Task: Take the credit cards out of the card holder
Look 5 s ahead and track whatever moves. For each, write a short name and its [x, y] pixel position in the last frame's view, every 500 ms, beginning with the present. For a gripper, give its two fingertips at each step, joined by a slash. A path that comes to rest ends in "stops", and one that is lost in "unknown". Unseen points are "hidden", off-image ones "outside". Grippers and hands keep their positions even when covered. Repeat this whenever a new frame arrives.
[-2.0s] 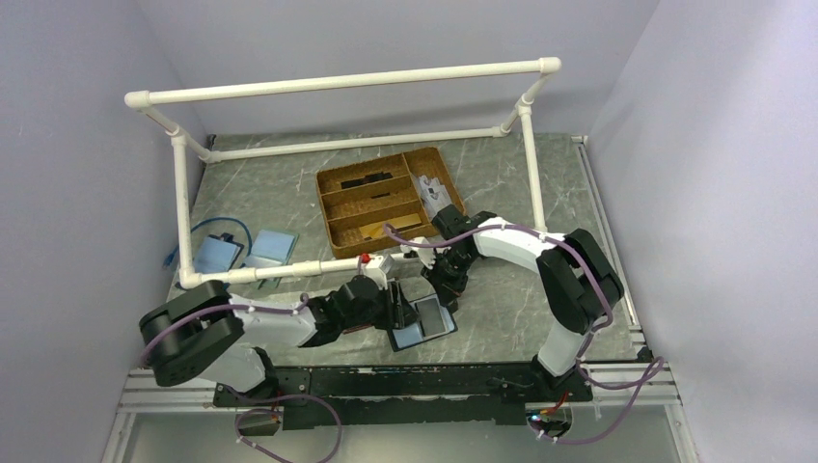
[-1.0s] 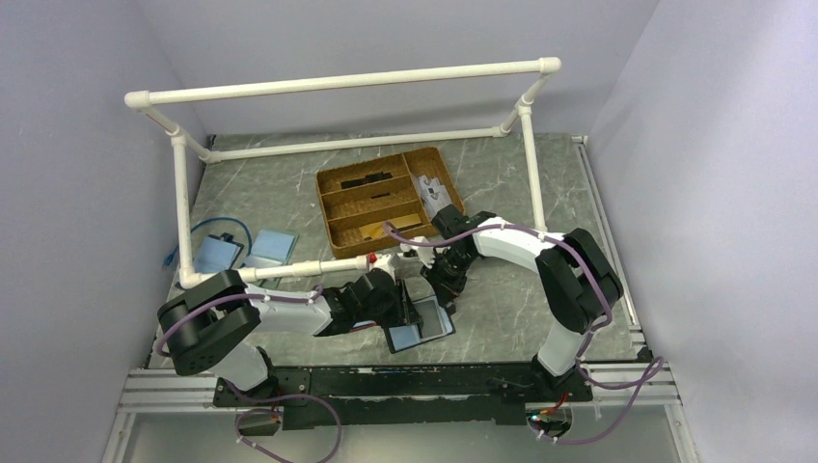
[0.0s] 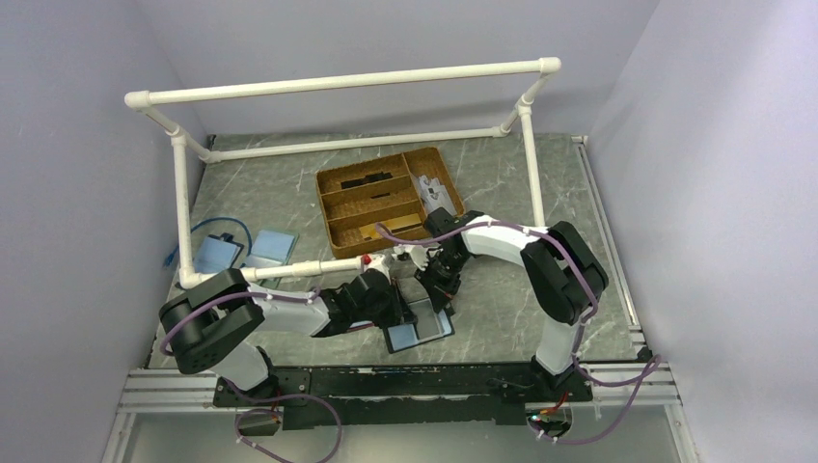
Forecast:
black card holder: [418, 325] [414, 326] [414, 326] [413, 326] [410, 326] [404, 326] stops
black credit card: [426, 320] [421, 321] [421, 321] [420, 321] [417, 322] [411, 322] [402, 323] [394, 325] [391, 323] [394, 318] [401, 315]
robot's left gripper: [413, 319]/[416, 318] [408, 318]/[408, 318] [408, 319]/[408, 319] [408, 320]/[413, 319] [411, 320]/[411, 320] [399, 320]/[399, 320] [391, 322]/[391, 322] [383, 323]/[383, 323] [380, 322]/[380, 322] [384, 316]/[384, 316] [393, 311]/[393, 311]
robot's right gripper: [434, 312]/[434, 312] [433, 310]/[433, 310] [432, 309]/[432, 309] [432, 314]/[432, 314] [432, 314]/[432, 314] [427, 318]/[427, 318] [427, 318]/[427, 318] [427, 318]/[427, 318] [426, 316]/[427, 310] [424, 312]/[424, 304] [417, 307]/[413, 294]

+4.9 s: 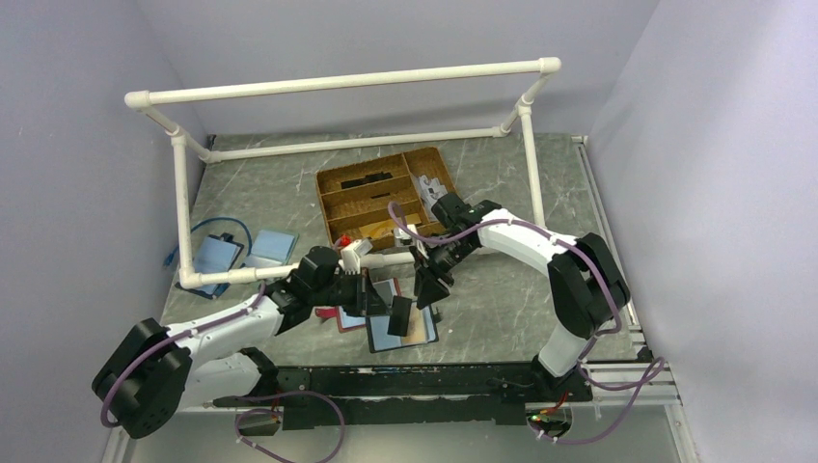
black credit card: [400, 316] [406, 313] [408, 313] [411, 314] [413, 309] [415, 264] [381, 151] [370, 156] [364, 165] [364, 169] [363, 174]
robot's left gripper: [391, 311]/[391, 311] [399, 307]/[399, 307] [399, 308]/[399, 308] [403, 308]/[403, 308] [404, 308]/[404, 308] [352, 256]/[382, 267] [303, 248]/[339, 264] [290, 242]/[328, 256] [288, 241]/[326, 253] [288, 241]/[327, 253] [303, 244]/[339, 257]
robot's right gripper: [418, 307]/[415, 295] [415, 309]/[410, 297] [418, 305]/[413, 294] [418, 303]/[413, 292] [413, 309]/[413, 308] [424, 263]/[424, 263] [386, 152]/[386, 152] [373, 160]/[373, 160] [367, 164]/[367, 164] [374, 166]/[382, 159] [387, 180]/[396, 164]

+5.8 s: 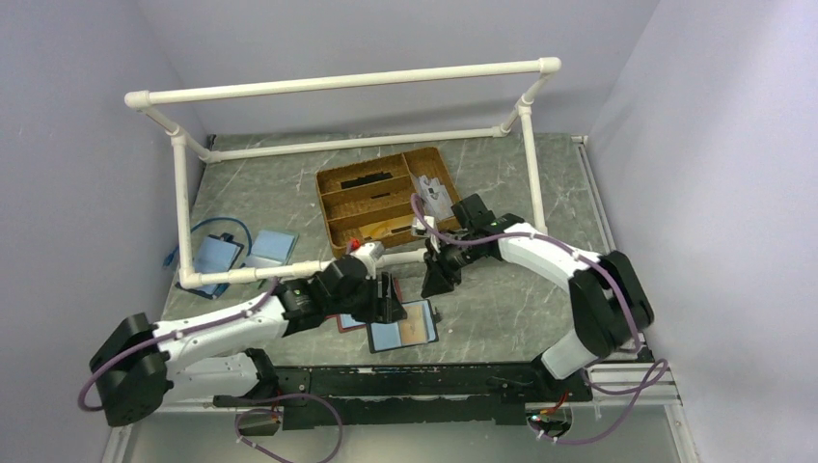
robot's right gripper: [422, 295]/[422, 288] [418, 298]/[418, 295] [419, 303]/[421, 297] [418, 309]/[420, 303] [414, 311]/[415, 307] [411, 312]/[412, 309] [416, 306]/[419, 297] [421, 318]/[418, 307] [419, 331]/[415, 322] [415, 335]/[412, 326] [414, 336]/[411, 326]

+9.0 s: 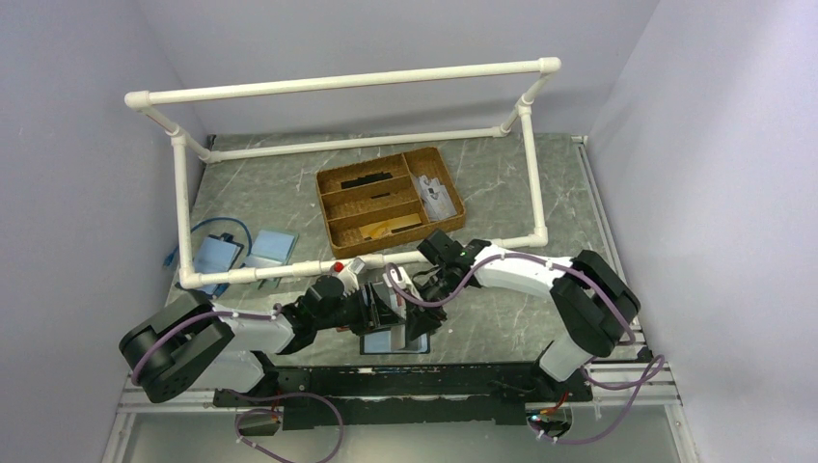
black card holder: [395, 331] [395, 331] [395, 331] [395, 331] [393, 329] [389, 326] [386, 323] [381, 321] stops
red card holder: [368, 304] [368, 304] [368, 304] [368, 304] [366, 303] [363, 301] [360, 299] [356, 296] stops
robot's left gripper: [392, 325]/[403, 320] [393, 325]/[403, 321] [393, 325]/[403, 320] [392, 323]/[402, 318] [388, 323]/[403, 316] [386, 322]/[401, 314] [379, 318]/[397, 309] [375, 315]/[393, 306] [368, 316]/[386, 303] stops
robot's right gripper: [409, 339]/[406, 333] [407, 338]/[403, 331] [407, 338]/[403, 330] [408, 340]/[405, 331] [401, 348]/[397, 340] [401, 351]/[397, 339] [399, 350]/[396, 336] [395, 348]/[393, 334] [389, 341]/[386, 326] [387, 338]/[382, 322] [383, 337]/[378, 324]

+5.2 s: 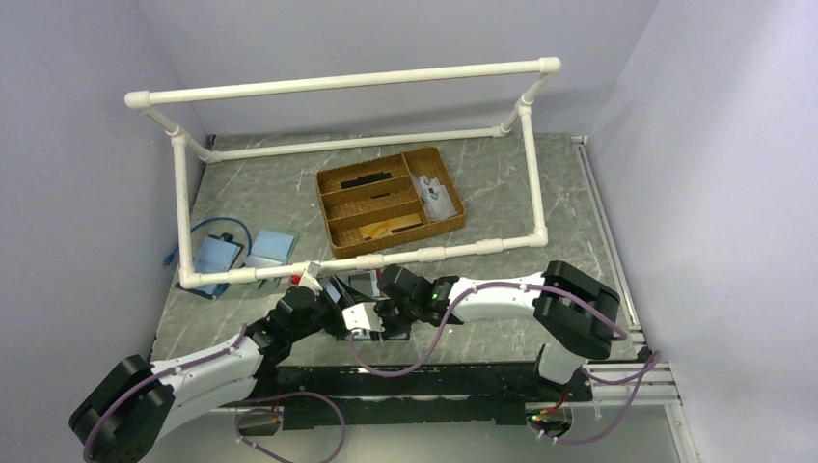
robot's left gripper: [365, 321]/[379, 302] [367, 322]/[379, 303] [365, 320]/[372, 310] [361, 331]/[375, 319] [363, 318]/[377, 313] [372, 317]/[399, 317] [367, 321]/[397, 324] [372, 322]/[395, 324] [376, 327]/[395, 327] stops
robot's right gripper: [379, 331]/[376, 322] [364, 324]/[364, 324] [384, 311]/[383, 310] [384, 317]/[384, 315] [392, 298]/[391, 295] [407, 278]/[407, 275] [409, 277]/[409, 274] [410, 277]/[409, 274] [405, 287]/[405, 284] [395, 302]/[395, 302] [396, 305]/[396, 305]

